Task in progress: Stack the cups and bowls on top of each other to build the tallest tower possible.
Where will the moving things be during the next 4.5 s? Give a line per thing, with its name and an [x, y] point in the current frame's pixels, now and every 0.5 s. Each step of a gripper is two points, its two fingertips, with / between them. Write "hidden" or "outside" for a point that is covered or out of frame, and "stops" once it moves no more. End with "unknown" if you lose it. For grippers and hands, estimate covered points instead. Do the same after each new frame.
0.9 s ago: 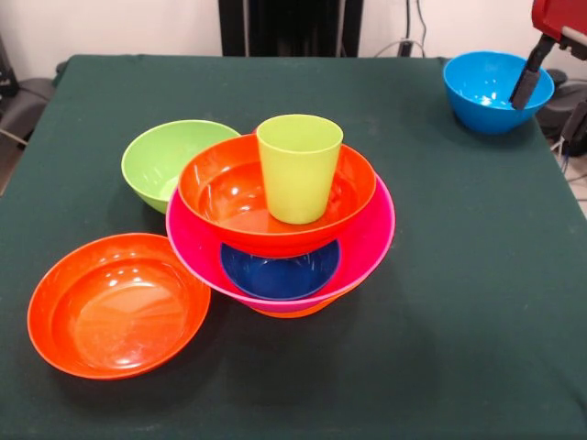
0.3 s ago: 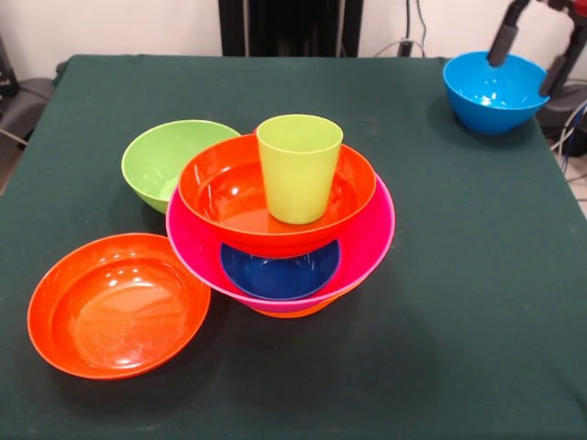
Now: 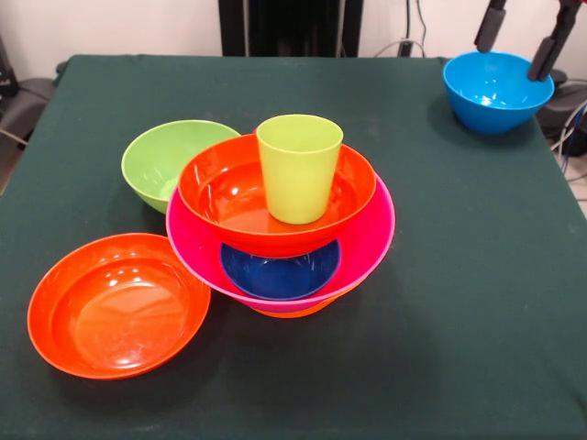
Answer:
gripper: [529, 77]/[489, 54] [530, 94]/[488, 72] [545, 80]/[503, 58] [580, 52]/[539, 31] [547, 55]/[514, 33] [500, 60]/[473, 38] [511, 70]/[485, 50] [533, 74]/[509, 55] [533, 84]/[512, 66] [552, 92]/[538, 73]

